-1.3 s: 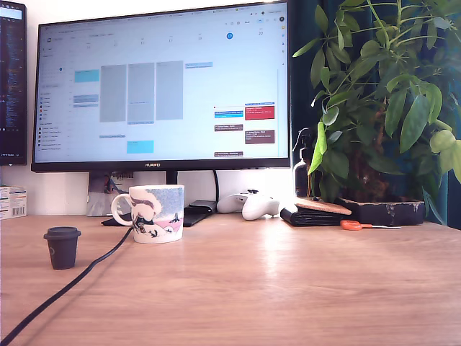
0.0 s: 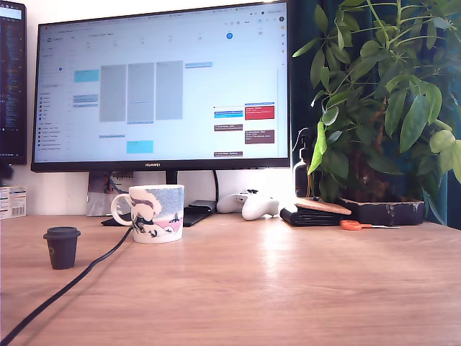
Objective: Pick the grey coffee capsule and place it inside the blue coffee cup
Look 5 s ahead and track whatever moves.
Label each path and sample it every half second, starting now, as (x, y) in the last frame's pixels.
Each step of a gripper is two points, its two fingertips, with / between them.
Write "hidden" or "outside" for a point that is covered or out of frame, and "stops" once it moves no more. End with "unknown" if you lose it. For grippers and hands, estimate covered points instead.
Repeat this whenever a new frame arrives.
grey coffee capsule: (63, 247) (63, 247) (63, 247) (63, 247) (62, 247) (68, 214) (90, 152) (127, 125) (149, 150) hidden hidden
gripper: outside/(5, 168) (2, 225)/(38, 215) (15, 247)/(68, 236) (38, 249)/(85, 247) (62, 260)/(93, 259) (75, 243)/(91, 243) (101, 152)/(116, 149) (142, 128)/(154, 125) (159, 165)/(171, 161) (156, 173)/(172, 168) (150, 171)/(169, 164)

